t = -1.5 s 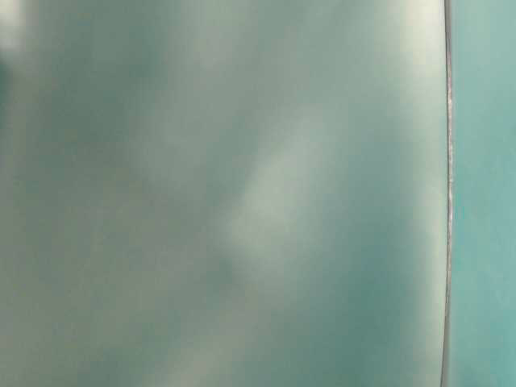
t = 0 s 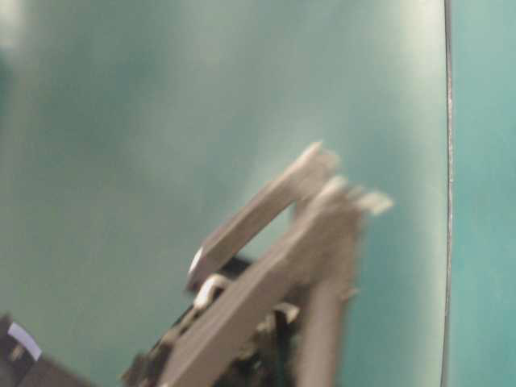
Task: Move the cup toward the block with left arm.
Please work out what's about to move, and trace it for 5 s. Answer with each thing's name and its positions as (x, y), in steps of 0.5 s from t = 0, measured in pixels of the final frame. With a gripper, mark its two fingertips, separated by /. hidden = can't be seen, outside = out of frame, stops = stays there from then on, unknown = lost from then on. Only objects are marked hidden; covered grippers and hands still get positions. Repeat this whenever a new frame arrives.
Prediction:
robot's left gripper: (290, 156)/(314, 222) (419, 43)/outside outside outside outside outside outside outside outside outside outside

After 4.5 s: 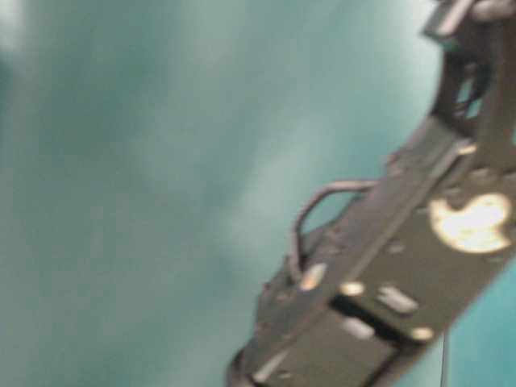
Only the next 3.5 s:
orange cup: hidden hidden hidden (401, 9) (379, 26) (406, 40) (432, 43) (448, 35)
robot's left gripper: outside outside outside (357, 16)/outside (341, 27)/outside (357, 50)/(379, 19) (401, 48)/(431, 17) (416, 37)/(449, 4)

